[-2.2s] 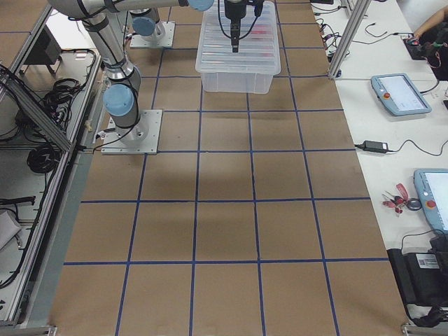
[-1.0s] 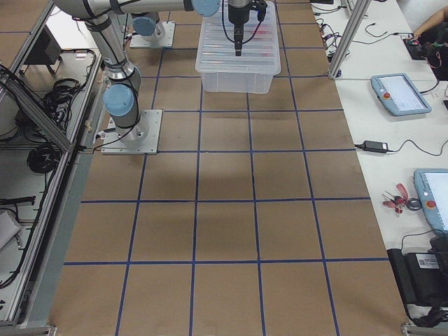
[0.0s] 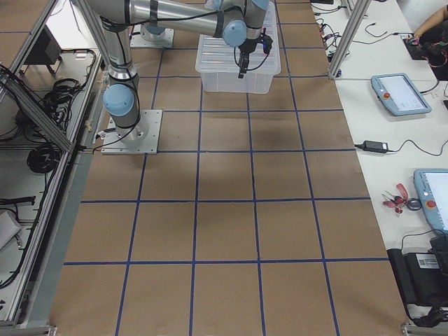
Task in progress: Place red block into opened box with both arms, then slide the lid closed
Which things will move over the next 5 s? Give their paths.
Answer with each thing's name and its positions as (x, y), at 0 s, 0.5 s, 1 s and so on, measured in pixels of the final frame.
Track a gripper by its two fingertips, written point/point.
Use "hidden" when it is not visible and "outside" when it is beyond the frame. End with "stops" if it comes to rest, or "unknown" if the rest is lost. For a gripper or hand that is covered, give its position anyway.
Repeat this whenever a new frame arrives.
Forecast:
clear plastic lid: (238, 35) (238, 38) (239, 41) (239, 47) (239, 53) (239, 57) (239, 61) stops
robot's left gripper: outside outside outside outside outside/(239, 5) (238, 6)/(237, 12) (239, 10)/(238, 14) (243, 2)/(243, 5) outside outside outside/(244, 1)
robot's right gripper: (240, 65)/(240, 77) (240, 71)/(240, 83) (242, 76)/(242, 88) (244, 85)/(244, 96) (245, 93)/(245, 104) (245, 98)/(245, 110) (245, 101)/(245, 113) (248, 97)/(248, 110) (252, 67)/(250, 82) (247, 35)/(245, 49) (246, 32)/(244, 46)

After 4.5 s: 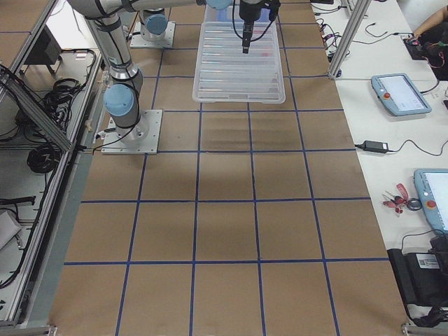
red block: hidden hidden hidden (234, 15) (234, 17) (234, 21) (234, 29) stops
robot's left gripper: outside outside (239, 15)/(238, 18) (236, 24)/(235, 27) (234, 28)/(234, 31) (234, 30)/(233, 33) (235, 25)/(234, 32) (239, 10)/(238, 19) outside outside outside
robot's right gripper: (248, 36)/(245, 50) (246, 32)/(244, 46) (245, 33)/(244, 47) (245, 33)/(244, 47) (245, 33)/(244, 47) (245, 33)/(244, 47) (245, 33)/(244, 47) (245, 33)/(244, 47) (248, 39)/(247, 53) (250, 56)/(251, 72) (244, 85)/(244, 102)

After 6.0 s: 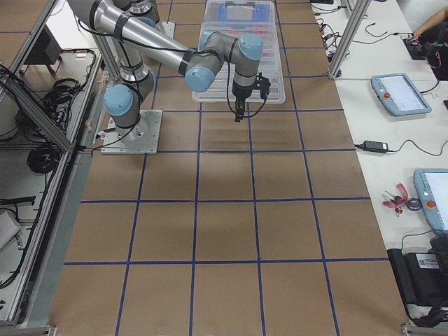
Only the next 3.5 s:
clear plastic lid: (239, 61) (240, 55) (241, 48) (241, 43) (241, 38) stops
robot's right gripper: (238, 105)/(237, 121) (240, 101)/(238, 118) (245, 92)/(242, 108) (247, 83)/(245, 98) (247, 79)/(245, 94) (248, 77)/(245, 91) (252, 71)/(249, 85) (248, 51)/(245, 66)

